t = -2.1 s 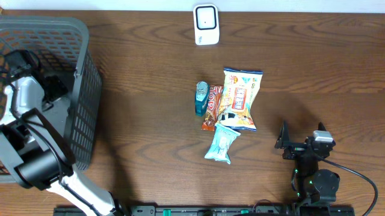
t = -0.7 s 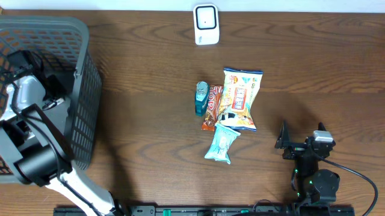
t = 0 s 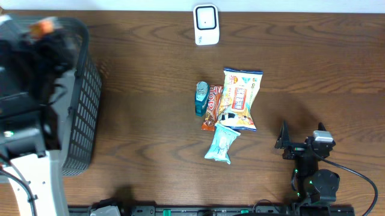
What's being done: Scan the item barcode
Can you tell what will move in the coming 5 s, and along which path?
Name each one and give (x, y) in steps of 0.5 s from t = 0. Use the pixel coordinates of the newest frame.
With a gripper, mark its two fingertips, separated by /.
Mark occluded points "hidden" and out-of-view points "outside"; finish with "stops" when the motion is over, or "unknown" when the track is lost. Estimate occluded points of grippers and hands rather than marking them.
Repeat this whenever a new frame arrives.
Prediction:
small orange and white packet: (43, 28) (163, 50) (261, 75) (266, 106) (263, 116) stops
robot's left gripper: (57, 37)/(70, 30) (190, 37)/(203, 38) (258, 86)/(269, 90) (254, 103)/(272, 108) (247, 89)/(270, 98) (192, 4)/(229, 15) outside (27, 29)/(92, 33) outside/(47, 122) outside/(57, 185) outside/(74, 212)
robot's right gripper: (284, 121)/(318, 123) (284, 121)/(318, 123) (284, 121)/(318, 123) (284, 121)/(318, 123) (284, 121)/(318, 123) (284, 121)/(318, 123) (284, 121)/(318, 123) (284, 121)/(318, 123) (284, 121)/(318, 123) (282, 121)/(315, 123) (265, 126)/(279, 125)

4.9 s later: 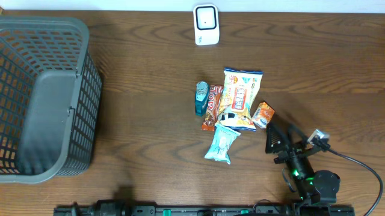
small orange and white packet: (263, 115) (263, 115) (263, 115) (263, 115) (263, 115) (262, 116) (262, 118) (262, 118) (254, 106) (246, 102) (243, 105)
robot's left gripper: outside/(73, 202) outside outside outside/(61, 182) (64, 126)/(109, 130) (97, 118)/(132, 124) (105, 123)/(138, 129) (109, 129)/(140, 133) (115, 142)/(144, 143) (120, 162)/(147, 161) (120, 162)/(147, 161)
robot's right gripper: (268, 124)/(284, 124) (254, 137)/(266, 130) (267, 122)/(294, 123) (266, 109)/(293, 114) (263, 105)/(289, 116) (258, 106)/(277, 115) (257, 108)/(270, 115) (264, 115)/(264, 115) (260, 99)/(260, 99) (241, 100)/(241, 100) (245, 107)/(247, 108)

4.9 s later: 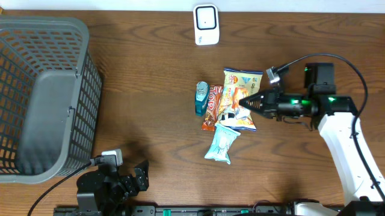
small orange and white packet: (241, 103) (254, 112) (268, 121) (279, 128) (279, 128) (279, 128) (280, 128) (280, 128) (280, 128) (275, 130) (246, 133)
robot's right gripper: (241, 103)/(241, 103) (251, 110)/(264, 115) (245, 109)/(273, 119) (279, 115)/(300, 126) (281, 114)/(297, 121) (269, 119)/(283, 123) (273, 131)/(282, 133) (270, 122)/(288, 125) (269, 122)/(281, 124) (274, 127)/(274, 127) (241, 133)/(241, 133)

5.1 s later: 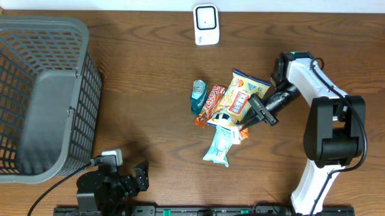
small orange and white packet: (239, 134) (230, 115) (230, 102) (241, 97) (245, 93) (251, 86) (246, 78) (231, 48) (218, 20) (209, 16) (205, 19)
robot's right gripper: (239, 128)/(239, 128) (228, 110)/(228, 110) (233, 95)/(233, 95) (244, 99)/(244, 99) (250, 94)/(250, 94) (253, 85)/(253, 85) (261, 102)/(261, 102) (235, 50)/(235, 50) (216, 21)/(216, 21) (206, 11)/(206, 11) (206, 18)/(206, 18)

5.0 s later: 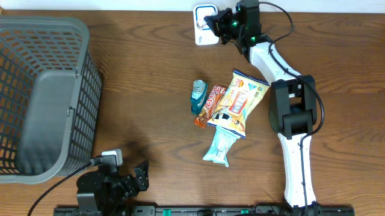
small orange and white packet: (205, 19) (249, 8) hidden hidden hidden hidden hidden hidden hidden hidden hidden
robot's right gripper: (206, 18)/(206, 18) (232, 12)/(232, 12) (377, 13)/(377, 13) outside outside (364, 52)/(368, 81) (266, 40)/(271, 69) (199, 73)/(221, 87) (190, 75)/(215, 91) (191, 87)/(211, 98) (197, 91)/(204, 93)

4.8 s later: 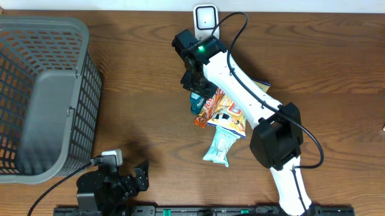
teal mouthwash bottle: (199, 97) (206, 96) (213, 90) (219, 81) (225, 89) (234, 94) (242, 85) (247, 65) (233, 30) (222, 11) (212, 13)
robot's right gripper: (194, 90)/(204, 95) (199, 87)/(207, 89) (225, 84)/(230, 84) (228, 72)/(231, 71) (237, 81)/(240, 78) (238, 81)/(241, 78) (244, 72)/(252, 68) (242, 48)/(251, 46) (226, 14)/(235, 11) (211, 8)/(216, 4) (193, 14)/(197, 10)

